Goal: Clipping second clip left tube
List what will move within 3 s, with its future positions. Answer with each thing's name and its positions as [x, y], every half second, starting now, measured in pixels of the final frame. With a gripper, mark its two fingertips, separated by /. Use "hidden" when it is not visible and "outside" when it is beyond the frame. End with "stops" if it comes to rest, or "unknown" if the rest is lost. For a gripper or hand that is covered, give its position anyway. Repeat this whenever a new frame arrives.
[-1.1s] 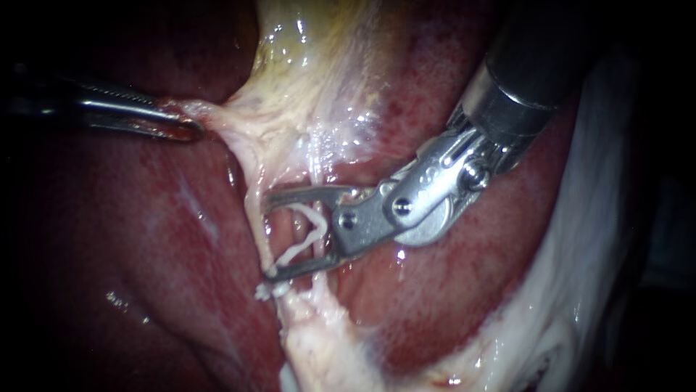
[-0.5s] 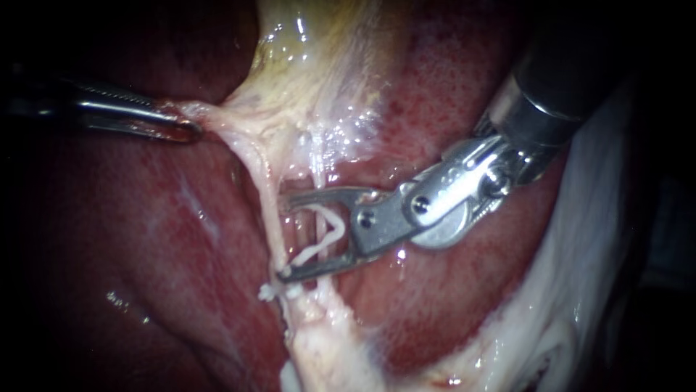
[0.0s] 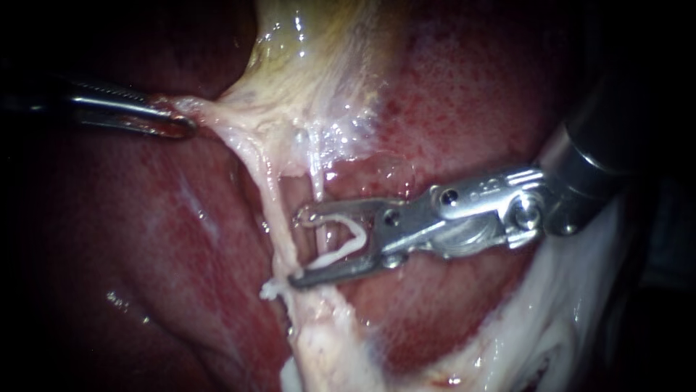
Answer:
white surgical clip: [337, 242] [335, 256] [333, 258] [318, 264] [296, 272] [284, 285] [280, 293]
right gripper: [298, 216]/[290, 281] [295, 240]/[286, 294] [295, 244]/[287, 291] [279, 252]/[275, 297] [252, 262]/[252, 310] [237, 276]/[240, 320] [234, 291]/[236, 315]

